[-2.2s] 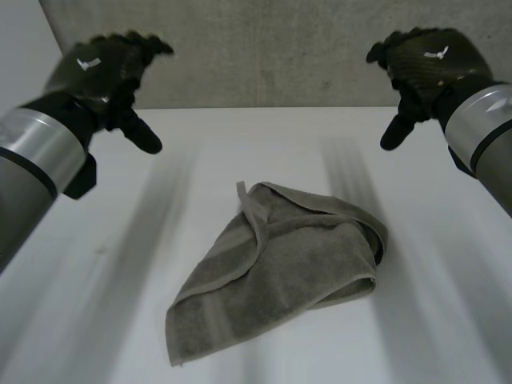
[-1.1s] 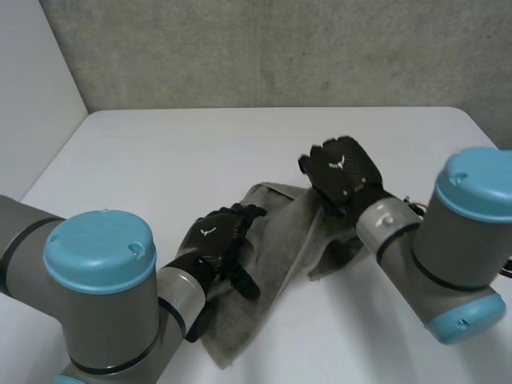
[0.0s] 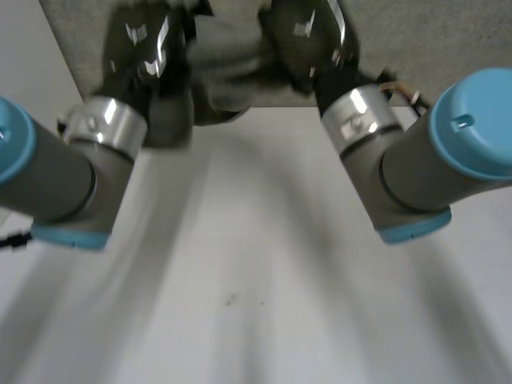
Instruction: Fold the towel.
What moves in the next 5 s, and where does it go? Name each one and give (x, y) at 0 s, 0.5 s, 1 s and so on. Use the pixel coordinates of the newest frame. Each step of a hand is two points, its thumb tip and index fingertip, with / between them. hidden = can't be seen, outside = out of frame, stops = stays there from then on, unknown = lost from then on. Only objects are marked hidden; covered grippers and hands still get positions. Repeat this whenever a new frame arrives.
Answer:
gray towel: (220, 70) (230, 242) (230, 240) (230, 239) (234, 230) (241, 217) (273, 173) (278, 194) (269, 225) stops
left robot hand: (186, 64)/(208, 13) (196, 265)/(222, 195) (196, 299)/(220, 242) (195, 333)/(218, 289) (189, 308)/(209, 273) (179, 244)/(195, 215) (150, 130)/(163, 102) (141, 114)/(151, 93) (145, 149)/(154, 134) (145, 159)/(154, 144) (144, 169)/(153, 154)
right robot hand: (294, 80)/(272, 56) (294, 221)/(276, 203) (299, 225)/(282, 206) (304, 229)/(287, 209) (312, 220)/(296, 200) (322, 204)/(308, 183) (378, 104)/(359, 81) (369, 119)/(351, 99) (354, 197)/(339, 176) (378, 240)/(363, 212) (402, 284)/(386, 249)

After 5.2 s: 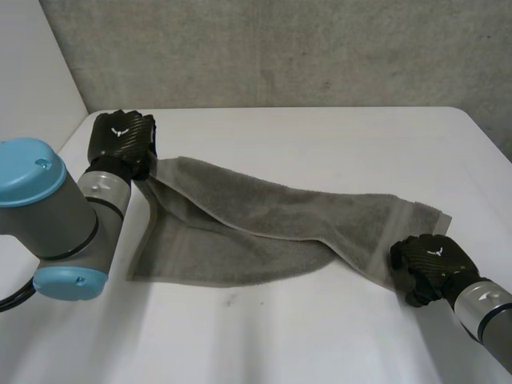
gray towel: (272, 227) (272, 226) (272, 226) (272, 225) (266, 208) (261, 230) (260, 222) (260, 204) (260, 193) (260, 192) (264, 188)
left robot hand: (144, 174)/(153, 158) (144, 174)/(153, 159) (145, 178)/(154, 162) (145, 178)/(154, 162) (108, 127)/(122, 109) (115, 176)/(127, 164) (122, 200)/(136, 188) (127, 211)/(142, 196) (129, 216)/(145, 201) (127, 214)/(143, 199) (115, 196)/(131, 182)
right robot hand: (412, 301)/(396, 264) (412, 279)/(399, 259) (409, 277)/(397, 256) (413, 263)/(402, 246) (460, 152)/(456, 135) (445, 193)/(433, 181) (424, 225)/(410, 213) (406, 244)/(392, 228) (398, 260)/(381, 232) (399, 259)/(381, 224) (416, 206)/(405, 186)

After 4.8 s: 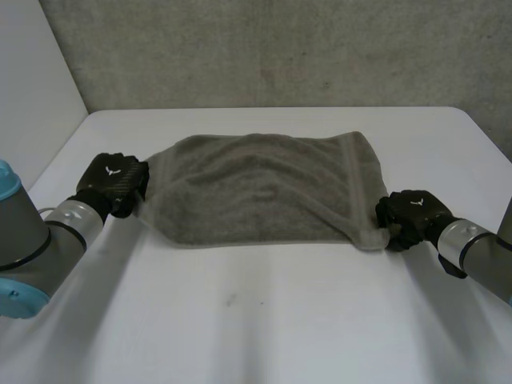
gray towel: (260, 192) (270, 181) (280, 218) (268, 34) (274, 117) (280, 200) (283, 248) (283, 245) (283, 243) (282, 242) (306, 248)
left robot hand: (126, 213)/(142, 198) (98, 170)/(114, 158) (91, 178)/(106, 166) (56, 14)/(66, 0) (78, 93)/(90, 80) (101, 172)/(114, 160) (116, 217)/(132, 196) (119, 213)/(141, 165) (124, 214)/(149, 149) (132, 224)/(154, 157) (143, 220)/(167, 151)
right robot hand: (393, 246)/(382, 225) (452, 146)/(439, 128) (461, 185)/(440, 166) (483, 2)/(472, 0) (470, 93)/(454, 84) (456, 185)/(436, 168) (446, 241)/(423, 211) (441, 244)/(417, 193) (446, 256)/(423, 202) (466, 281)/(448, 252) (385, 270)/(365, 240)

